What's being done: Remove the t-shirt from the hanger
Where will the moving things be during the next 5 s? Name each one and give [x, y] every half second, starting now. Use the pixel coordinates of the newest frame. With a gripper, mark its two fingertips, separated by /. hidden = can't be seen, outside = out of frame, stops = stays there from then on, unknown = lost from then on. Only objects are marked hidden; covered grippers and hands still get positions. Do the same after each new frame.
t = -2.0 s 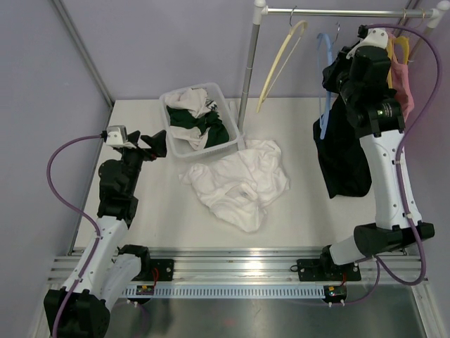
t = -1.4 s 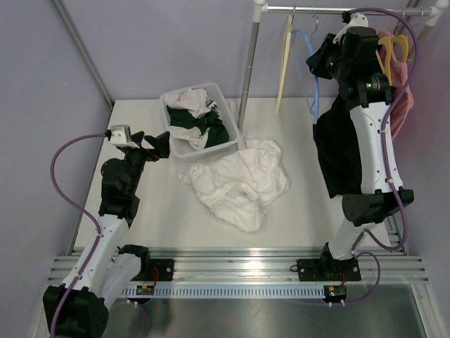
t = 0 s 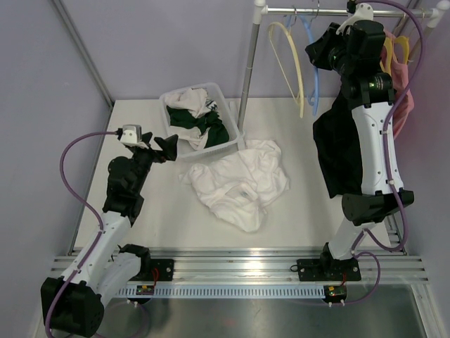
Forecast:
blue hanger: [311, 61] [310, 60] [308, 59] [306, 60] [304, 62] [300, 63] stops
white t-shirt: [238, 183] [238, 183] [238, 183] [238, 183] [238, 183] [238, 183] [238, 183] [238, 183] [238, 183] [241, 177] [245, 167]
robot's left gripper: [152, 132]/[176, 134] [153, 132]/[177, 134] [155, 133]/[179, 135] [156, 134]/[180, 136] [157, 133]/[181, 137] [160, 133]/[184, 139] [190, 137]/[211, 149] [227, 170]/[239, 192] [234, 190]/[237, 215] [243, 200]/[243, 200] [244, 163]/[245, 166]
robot's right gripper: [309, 48]/[311, 49] [308, 48]/[310, 49] [305, 50]/[308, 50] [302, 53]/[305, 53] [298, 54]/[311, 56] [306, 56]/[326, 59] [320, 69]/[350, 72] [321, 88]/[350, 90] [323, 89]/[352, 90] [325, 92]/[354, 92] [320, 90]/[349, 91]

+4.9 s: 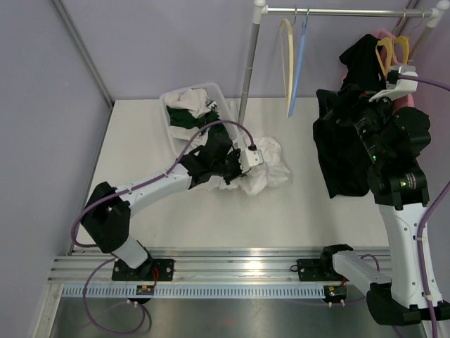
white t-shirt: [245, 168] [247, 166] [253, 170] [258, 173] [240, 183] [202, 148] [173, 102] [177, 85] [191, 102] [197, 123] [200, 125]
robot's left gripper: [245, 172]/[245, 174] [247, 151]/[256, 170] [248, 164]/[256, 184] [259, 179]/[262, 185] [242, 188]/[243, 189] [192, 134]/[193, 135] [148, 79]/[150, 79] [158, 54]/[160, 54] [175, 79]/[177, 79] [196, 132]/[197, 132] [199, 137]/[201, 138]
robot's right gripper: [320, 90]/[349, 91] [320, 90]/[349, 91] [320, 91]/[348, 91] [320, 91]/[349, 91] [320, 91]/[348, 90] [319, 91]/[348, 90] [316, 91]/[344, 90] stops

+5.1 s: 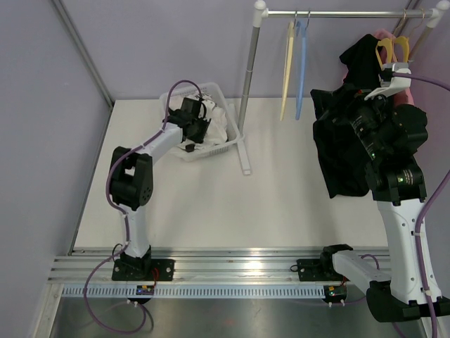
robot's left gripper: [198, 136]/[202, 138] [180, 122]/[202, 131] [179, 132]/[202, 142] [180, 138]/[203, 148] [180, 141]/[203, 151] [182, 143]/[204, 153] [185, 144]/[206, 155] [185, 144]/[207, 156] [186, 145]/[207, 157] [186, 145]/[206, 158] [175, 137]/[198, 151]
robot's right gripper: [314, 90]/[342, 89] [315, 90]/[343, 89] [326, 86]/[355, 87] [356, 79]/[382, 95] [366, 70]/[392, 89] [367, 43]/[400, 59] [375, 42]/[408, 55] [390, 50]/[411, 60] [381, 42]/[393, 47] [379, 47]/[389, 51] [378, 47]/[385, 50]

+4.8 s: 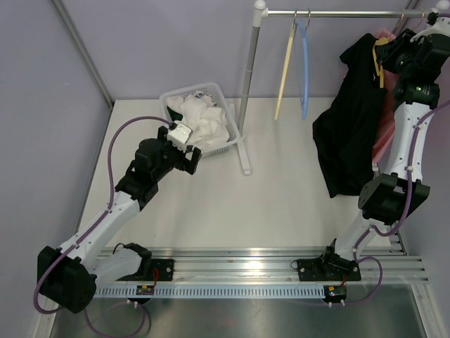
black t-shirt: [349, 120] [347, 120] [346, 119] [339, 117] [336, 113] [332, 111] [336, 107] [334, 109] [332, 111] stops
yellow hanger of the black t-shirt: [380, 56] [376, 56] [373, 56] [360, 54] [353, 51] [350, 56] [357, 51] [354, 51] [351, 51] [351, 54] [355, 56]
robot's left gripper: [179, 140]/[201, 154] [171, 139]/[194, 153] [174, 145]/[197, 159] [180, 147]/[201, 162] stops
robot's right gripper: [378, 48]/[385, 51] [384, 46]/[384, 46] [382, 46]/[382, 46] [367, 43]/[367, 43] [360, 39]/[360, 39] [358, 44]/[358, 44] [367, 39]/[367, 39] [356, 43]/[356, 43] [359, 37]/[359, 37] [356, 41]/[359, 42] [359, 39]/[366, 41]

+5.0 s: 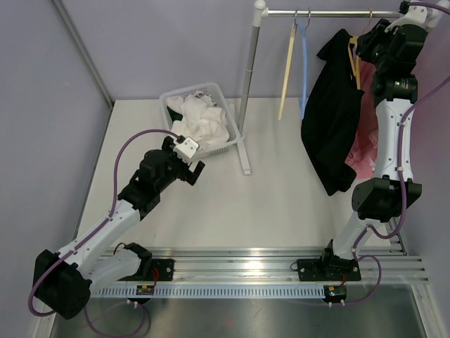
black t-shirt: [332, 114] [332, 114] [332, 114] [332, 114] [331, 114] [331, 114] [331, 113] [336, 105] [339, 103] [341, 102] [339, 120]
yellow hanger of the black t-shirt: [355, 56] [354, 56] [354, 56] [355, 56] [354, 56] [355, 56] [354, 55] [361, 49] [365, 52] [370, 53] [371, 72]
robot's right gripper: [359, 39]/[366, 41] [357, 40]/[367, 42] [355, 44]/[364, 45] [355, 45]/[362, 46] [350, 47]/[357, 47] [356, 50]/[357, 50] [354, 49]/[354, 49] [365, 42]/[365, 42] [369, 44]/[369, 44] [375, 45]/[375, 45] [379, 55]/[379, 55]

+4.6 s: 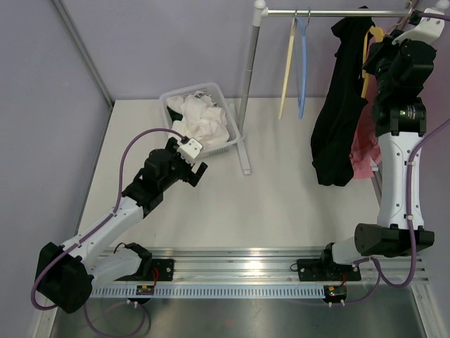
blue hanger: [302, 66] [302, 66] [302, 66] [302, 67] [300, 67] [294, 66] [295, 60] [295, 59] [293, 62] [295, 65] [301, 65]
black t-shirt: [341, 101] [339, 125] [336, 150] [324, 177] [318, 189] [312, 197] [298, 201] [283, 195] [281, 201] [272, 216] [280, 197]
yellow hanger of the black t-shirt: [371, 52] [371, 78] [370, 103] [349, 140] [336, 165] [332, 187] [313, 187] [307, 176] [298, 185] [295, 192] [318, 145]
robot's left gripper: [184, 150]/[204, 167] [184, 150]/[204, 167] [183, 152]/[203, 170] [186, 154]/[205, 173] [189, 155]/[207, 175] [190, 155]/[208, 176] [190, 158]/[207, 179] [189, 157]/[207, 178] stops
robot's right gripper: [376, 46]/[376, 46] [380, 60]/[380, 60] [376, 96]/[376, 96] [348, 142]/[348, 142] [338, 161]/[338, 161] [338, 181]/[338, 181] [316, 189]/[316, 189] [313, 168]/[313, 168] [302, 181]/[302, 181] [303, 192]/[303, 192] [327, 129]/[327, 129]

